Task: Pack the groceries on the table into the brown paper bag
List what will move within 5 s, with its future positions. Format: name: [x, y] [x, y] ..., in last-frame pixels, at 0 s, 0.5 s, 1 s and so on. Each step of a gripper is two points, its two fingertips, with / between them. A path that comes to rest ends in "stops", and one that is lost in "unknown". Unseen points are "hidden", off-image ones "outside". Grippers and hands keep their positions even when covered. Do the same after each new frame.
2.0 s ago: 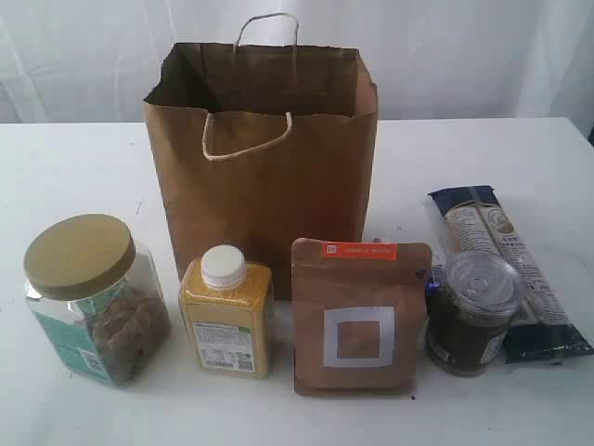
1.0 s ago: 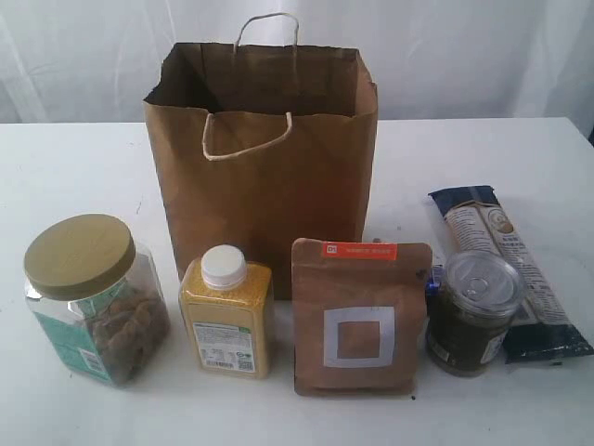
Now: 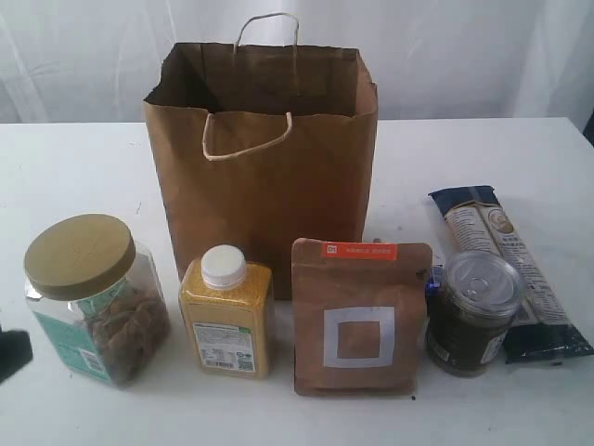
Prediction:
clear nut jar with gold lid: [97, 299] [97, 299] [97, 299] [97, 299] [97, 299] [97, 299] [97, 299] [99, 296] [102, 290] stops
robot's left gripper: outside/[26, 337] outside [11, 301]/[66, 304] [33, 331]/[86, 346] [15, 323]/[76, 340] [35, 344]/[107, 365] [21, 339]/[98, 351] [23, 338]/[96, 340] [70, 296]/[137, 318] [44, 289]/[115, 310] [21, 333]/[94, 331]

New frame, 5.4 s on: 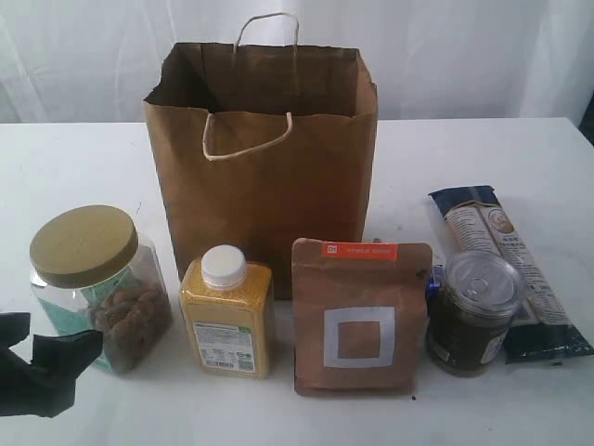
clear nut jar with gold lid: [101, 288] [101, 288] [101, 288] [102, 287] [102, 286] [103, 283] [104, 282] [98, 279] [104, 274] [112, 274] [114, 277]
robot's left gripper: [28, 323]/[101, 329] [29, 348]/[97, 362] [27, 331]/[103, 343] [46, 326]/[124, 336] [60, 316]/[137, 339] [53, 310]/[138, 335] [24, 306]/[114, 329] [41, 295]/[127, 305] [66, 295]/[148, 309] [89, 287]/[159, 301] [91, 288]/[161, 301]

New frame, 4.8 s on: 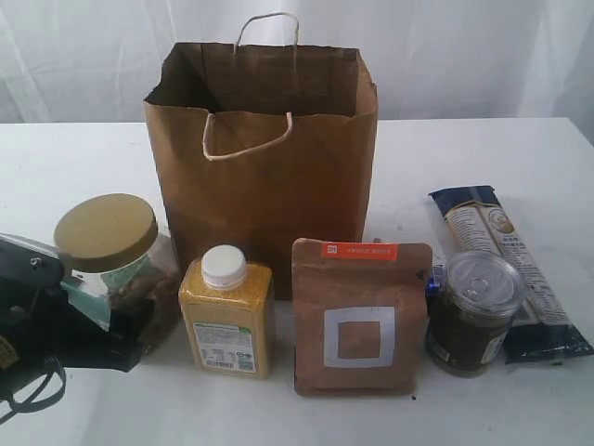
clear nut jar with gold lid: [118, 274] [108, 282] [86, 325] [70, 361] [59, 394] [58, 444] [67, 444] [74, 427] [75, 431] [74, 430] [61, 379]
robot's left gripper: [92, 287]/[162, 302] [74, 288]/[147, 297] [51, 331]/[126, 337] [32, 345]/[111, 351] outside/[79, 422] outside outside [12, 433]/outside [5, 430]/outside [0, 434]/outside outside

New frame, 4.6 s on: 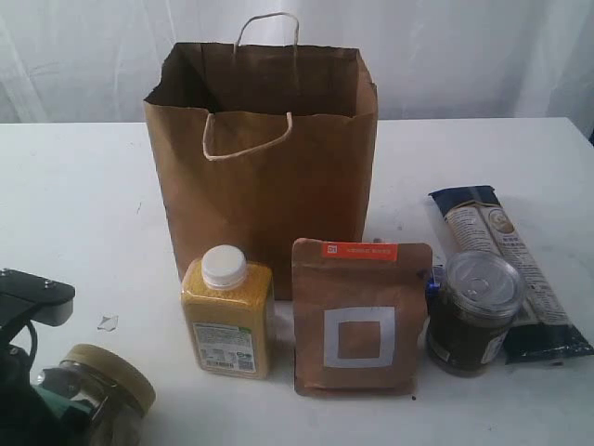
clear nut jar with gold lid: [74, 430] [58, 366] [42, 301] [26, 237] [90, 161] [154, 85] [218, 9] [222, 22] [226, 33] [239, 64] hidden
robot's left gripper: [1, 434]/outside outside outside outside/[44, 265] outside outside outside [191, 24]/[265, 32] [191, 27]/[265, 29] [188, 22]/[269, 22] [187, 13]/[271, 7]

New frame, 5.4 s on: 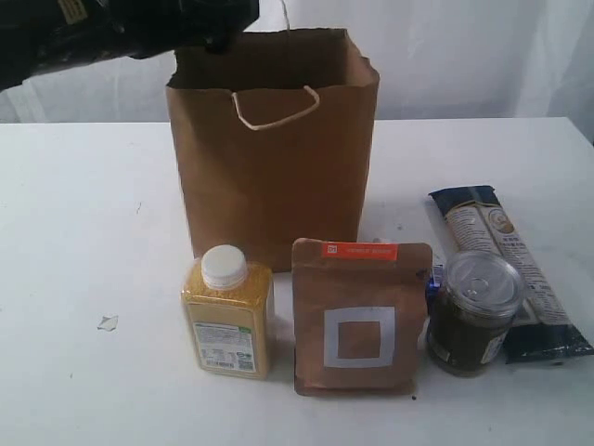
yellow grain bottle with white cap: [227, 314] [227, 314] [227, 314] [227, 314] [227, 314] [227, 314] [228, 314] [181, 252] [67, 82] [86, 0] [155, 0]
robot's left gripper: outside [103, 43]/[203, 46] [129, 171]/[196, 271] [200, 198]/[228, 308] [232, 220]/[251, 318] [234, 245]/[252, 332] [243, 278]/[258, 331] [178, 192]/[202, 251] [16, 1]/[65, 69] outside outside

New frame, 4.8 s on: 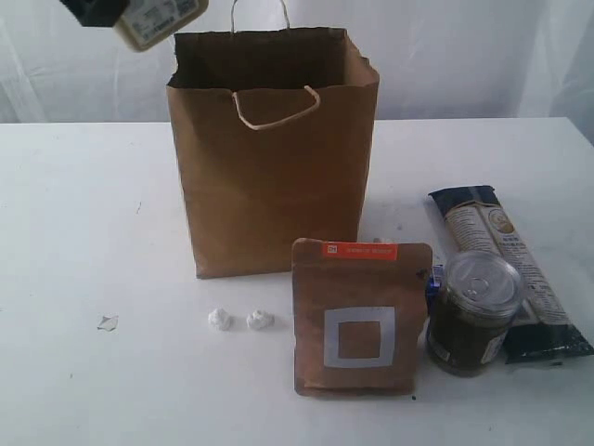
yellow grain bottle with white cap: [135, 0] [186, 0] [229, 10] [273, 20] [269, 40] [265, 52] [264, 40] [258, 47] [260, 56] [261, 58] [265, 72]
robot's left gripper: outside outside outside outside outside/[323, 9] [252, 5]/[302, 27] outside/[306, 12] [249, 3]/[289, 33] [258, 9]/[292, 42] [259, 14]/[294, 44] outside/[294, 21]

